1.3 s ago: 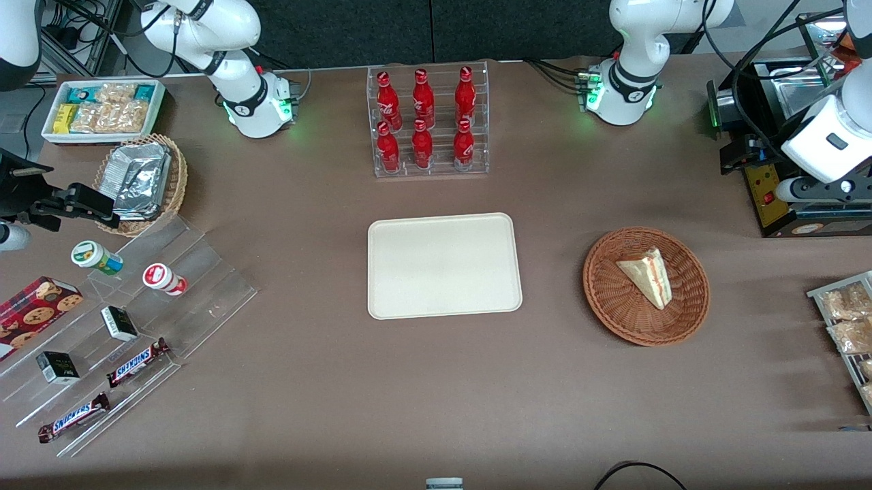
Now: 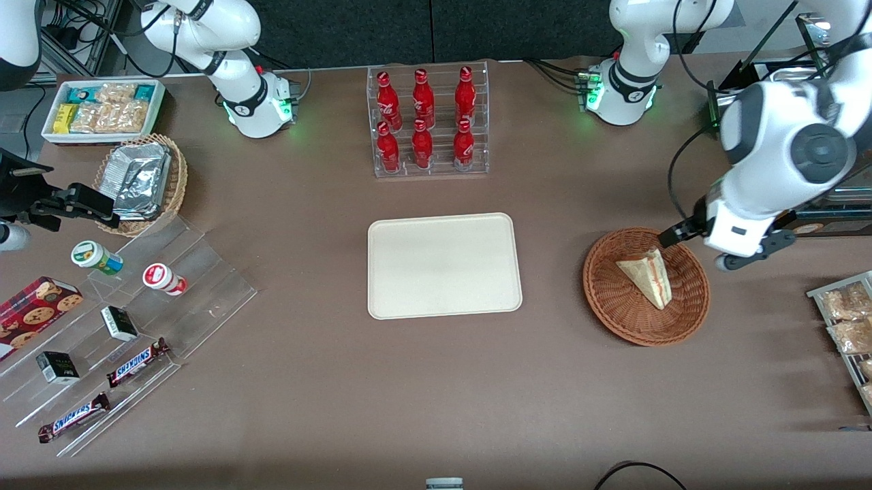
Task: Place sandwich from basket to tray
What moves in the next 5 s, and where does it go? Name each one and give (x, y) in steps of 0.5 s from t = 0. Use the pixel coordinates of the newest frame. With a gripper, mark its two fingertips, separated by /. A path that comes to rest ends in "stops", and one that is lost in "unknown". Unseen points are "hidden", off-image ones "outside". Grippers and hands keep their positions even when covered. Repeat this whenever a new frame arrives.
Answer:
triangular sandwich: (649, 276) (649, 276) (649, 276) (649, 276) (649, 276) (658, 267) (658, 257) (575, 242) (508, 245) (464, 250) (453, 256)
gripper: (664, 244)/(703, 225) (650, 253)/(682, 231) (641, 262)/(669, 242) (636, 268)/(664, 248) (635, 269)/(657, 253) (644, 267)/(652, 262) (658, 240)/(663, 236) (570, 215)/(576, 213) (496, 216)/(503, 215) (459, 231)/(465, 231) (449, 236)/(454, 235)

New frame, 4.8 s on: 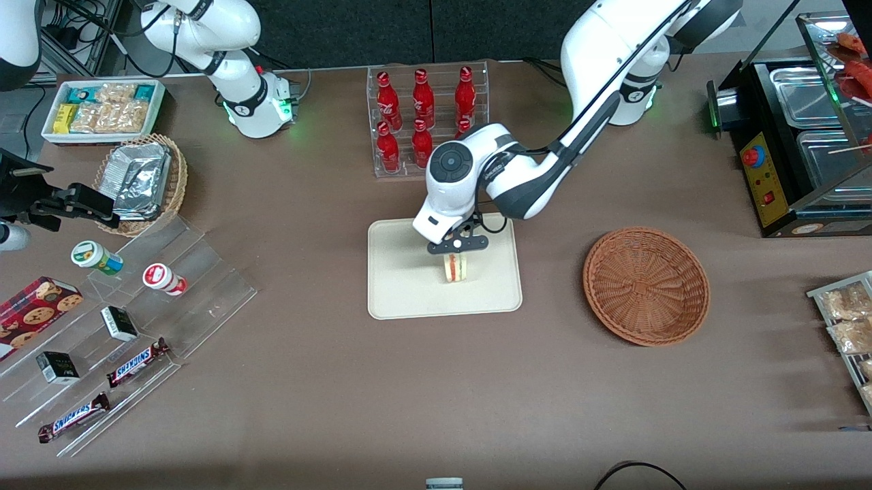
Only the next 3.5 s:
gripper: (451, 235)/(456, 235) (446, 238)/(452, 237) (445, 241)/(457, 239) (445, 244)/(482, 236) (492, 236)/(533, 221) (555, 229)/(602, 214) (631, 207)/(684, 198) (706, 171)/(764, 168)

